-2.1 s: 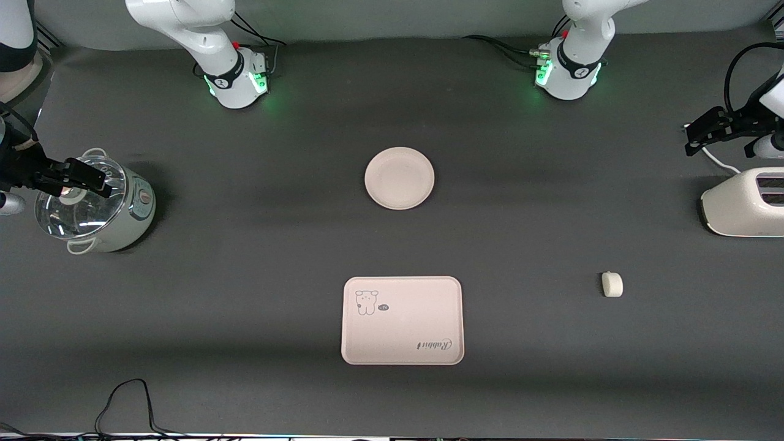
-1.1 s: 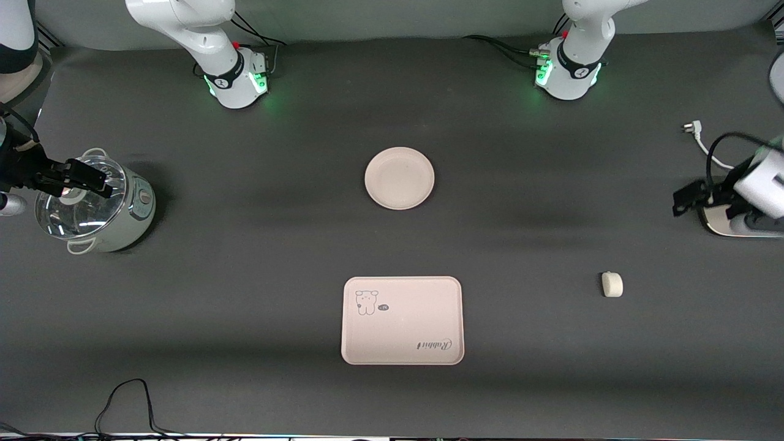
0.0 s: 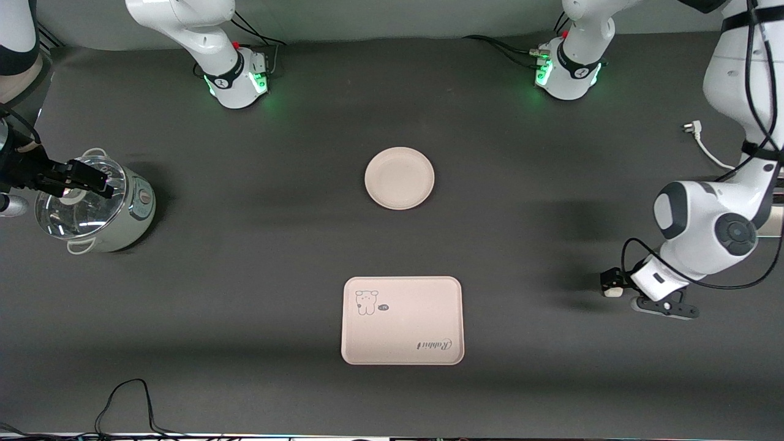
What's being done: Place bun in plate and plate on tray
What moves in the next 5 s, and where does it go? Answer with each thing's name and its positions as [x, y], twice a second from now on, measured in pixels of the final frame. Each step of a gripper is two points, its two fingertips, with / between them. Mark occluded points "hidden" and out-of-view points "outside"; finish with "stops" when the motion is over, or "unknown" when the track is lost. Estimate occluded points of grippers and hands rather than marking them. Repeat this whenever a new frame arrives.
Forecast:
small white bun: [611, 284] [611, 284] [612, 285] [591, 265] [540, 221] [452, 174] hidden hidden hidden hidden hidden
robot's left gripper: [604, 288]/[640, 294] [598, 286]/[623, 291] [602, 287]/[616, 290] [609, 285]/[623, 287] [535, 222]/[551, 221] [429, 170]/[443, 166] [387, 167]/[400, 164] [386, 175]/[399, 171] [384, 174]/[402, 169] [384, 184]/[414, 175] [448, 206]/[486, 194]
robot's right gripper: [65, 193]/[110, 194] [66, 193]/[111, 194] [66, 193]/[111, 194] [67, 193]/[111, 194] [67, 193]/[112, 194] [67, 193]/[112, 194] [67, 193]/[112, 194] [67, 193]/[112, 194] [67, 193]/[112, 194] [68, 193]/[112, 194] [96, 193]/[141, 190]

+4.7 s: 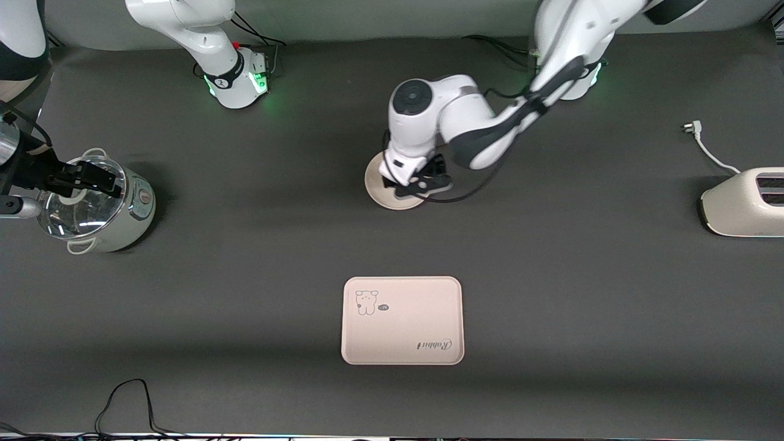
robot's left gripper: [397, 188]/[430, 180] [501, 218]/[541, 203] [643, 214]/[691, 199] [692, 203]/[745, 191] [728, 212]/outside [738, 185]/outside [705, 171]/[763, 169] [673, 171]/[727, 173] stops
robot's right gripper: [73, 193]/[117, 193] [126, 189]/[171, 185] [237, 145]/[282, 144] [319, 106]/[361, 100] [317, 101]/[357, 94] [330, 138]/[365, 133] [346, 165]/[377, 162] [350, 184]/[378, 181] [353, 185]/[381, 181] [363, 186]/[375, 184] [369, 185]/[371, 185]

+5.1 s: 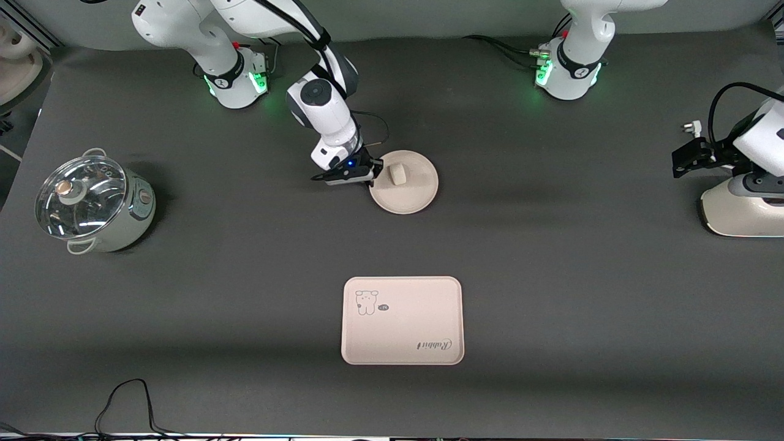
small white bun: [398, 174] [397, 176] [398, 200] [400, 224] [404, 257] [409, 296] [409, 311] stops
round beige plate: [404, 181] [403, 184] [404, 210] [405, 235] [408, 269] [413, 309] [412, 325] stops
robot's left gripper: [677, 173]/[732, 174] [674, 175]/[729, 177] [679, 175]/[734, 176] [678, 181]/[732, 182] [675, 182]/[729, 183] [674, 182]/[728, 183] [674, 182]/[727, 183] [674, 183]/[727, 183] [664, 181]/[716, 182] stops
robot's right gripper: [369, 185]/[371, 185] [365, 183]/[367, 183] [364, 165]/[365, 165] [364, 209]/[365, 208] [366, 280]/[368, 280] [372, 310]/[373, 310] [373, 320]/[374, 320] [372, 319]/[374, 320] [367, 319]/[379, 321] [343, 305]/[375, 312] [276, 260]/[315, 267]

